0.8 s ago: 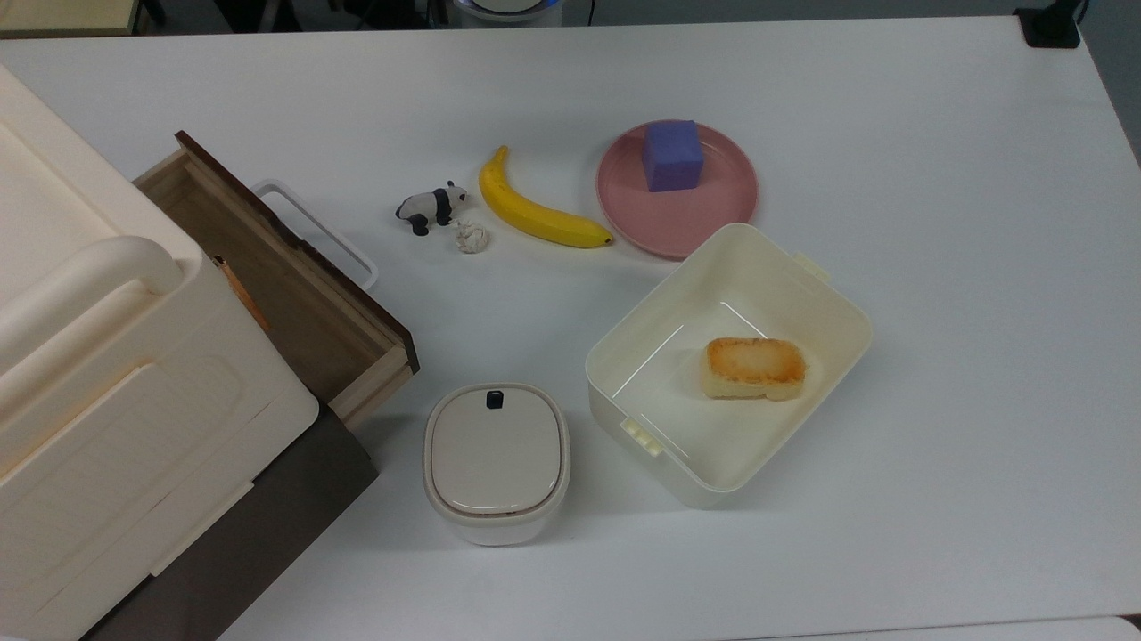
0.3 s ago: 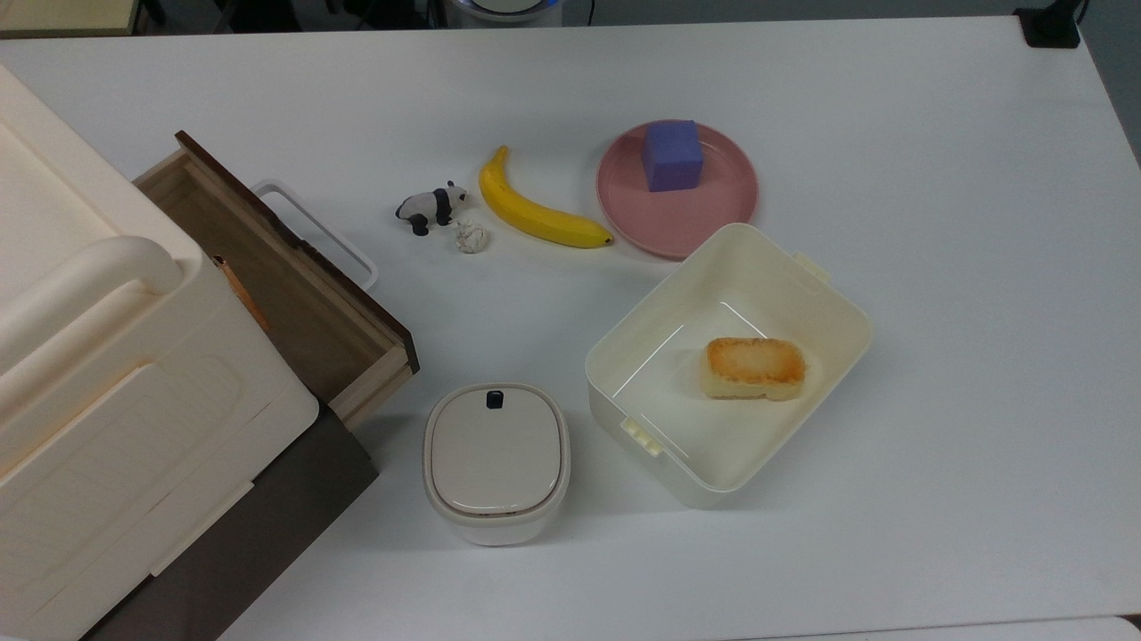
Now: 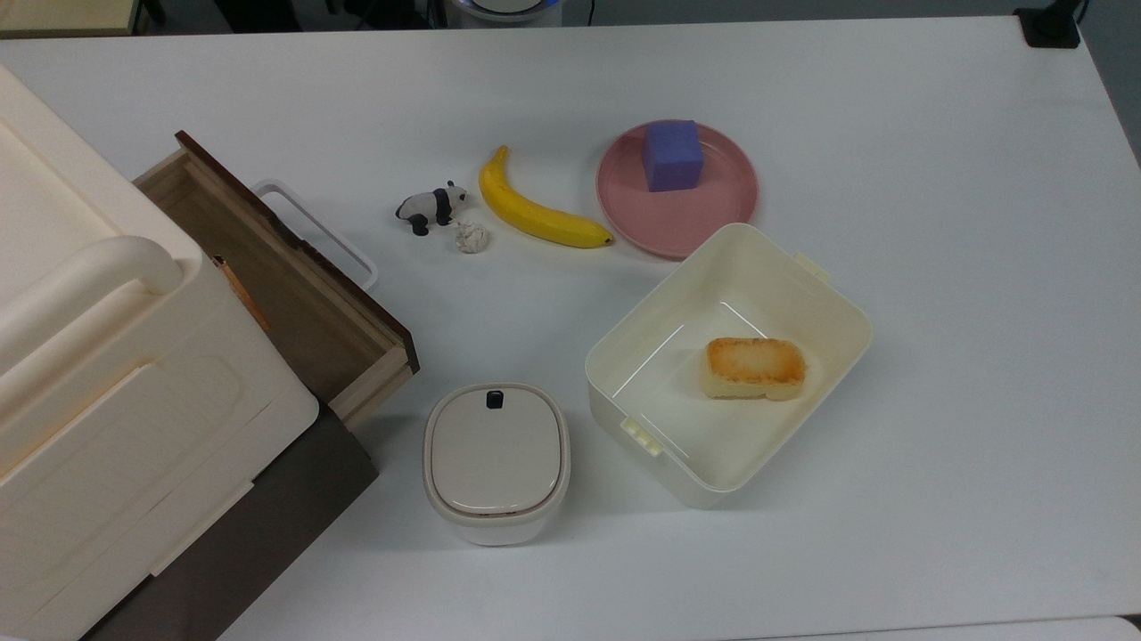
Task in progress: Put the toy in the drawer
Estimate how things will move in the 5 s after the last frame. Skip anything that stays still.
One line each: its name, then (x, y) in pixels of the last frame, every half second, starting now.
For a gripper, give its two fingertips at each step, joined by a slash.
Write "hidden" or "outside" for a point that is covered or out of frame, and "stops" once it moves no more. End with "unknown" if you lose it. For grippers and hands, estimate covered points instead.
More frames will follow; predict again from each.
black and white panda toy: (433, 208) (433, 208) (433, 208) (433, 208) (433, 208) (433, 208) (431, 207) (424, 205) (393, 186) (286, 155) (233, 205)
gripper: (340, 10)/(441, 21) (357, 15)/(458, 25) (353, 27)/(449, 43) (374, 78)/(443, 119) (384, 117)/(430, 172) (402, 157)/(441, 213) (410, 182)/(441, 227) (417, 197)/(433, 221) (399, 186)/(415, 211) (279, 155)/(282, 178) (178, 212)/(171, 235)

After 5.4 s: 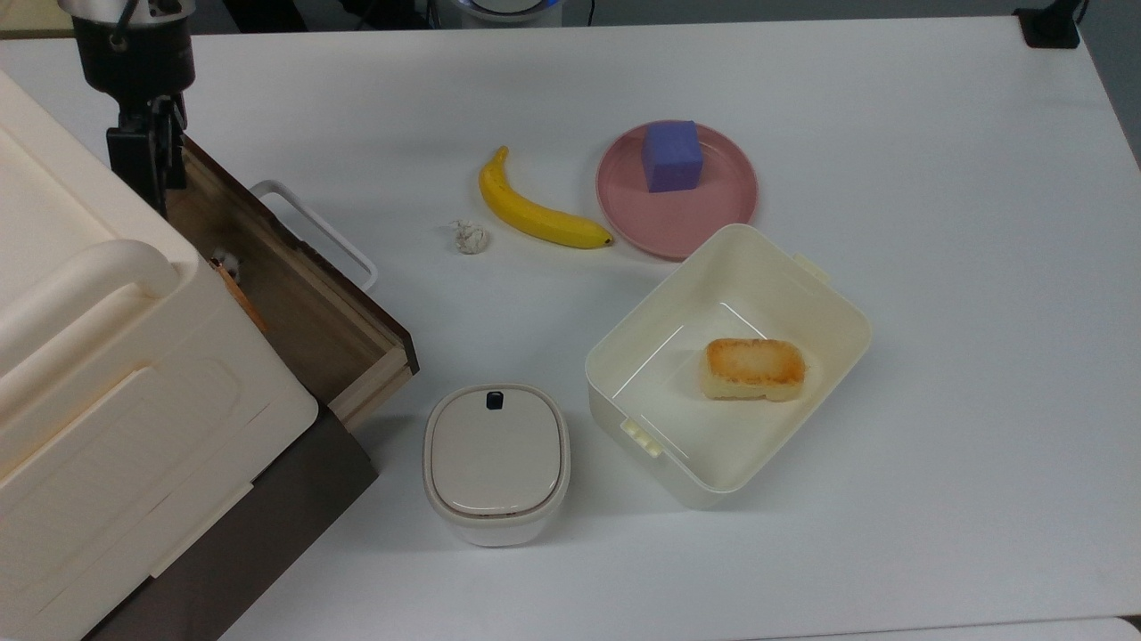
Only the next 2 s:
black and white panda toy: (207, 260) (265, 307) (273, 326) stops
gripper: (174, 193)/(156, 242) (192, 172)/(183, 226) (289, 39)/(343, 89) outside/(447, 32) (365, 45)/(462, 68)

